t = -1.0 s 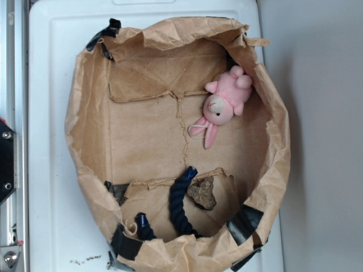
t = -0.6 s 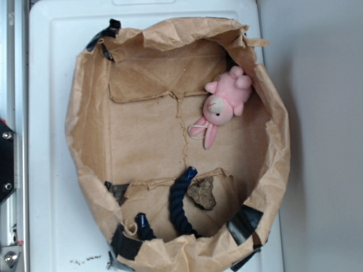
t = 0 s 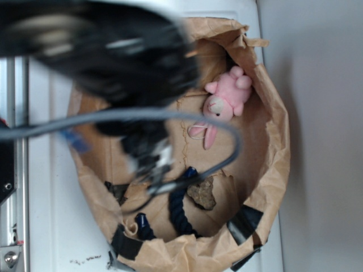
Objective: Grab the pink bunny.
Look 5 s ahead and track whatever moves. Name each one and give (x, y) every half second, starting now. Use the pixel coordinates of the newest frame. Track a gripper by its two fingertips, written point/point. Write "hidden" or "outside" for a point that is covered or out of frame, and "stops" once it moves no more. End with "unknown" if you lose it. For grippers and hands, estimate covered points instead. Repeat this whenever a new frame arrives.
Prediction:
pink plush bunny: (223, 102) (223, 102) (223, 102) (223, 102) (213, 107) (208, 114) (191, 113) (191, 113) (193, 116) (195, 124) (192, 127)
black robot gripper: (133, 110)/(147, 147) (193, 89)/(209, 134) (199, 92)/(213, 137) (208, 92)/(225, 129) (213, 96)/(223, 124) (181, 111)/(183, 127) (159, 116)/(162, 133) (173, 108)/(185, 138) (203, 102)/(217, 133) (203, 112)/(212, 131) (200, 116)/(208, 134)

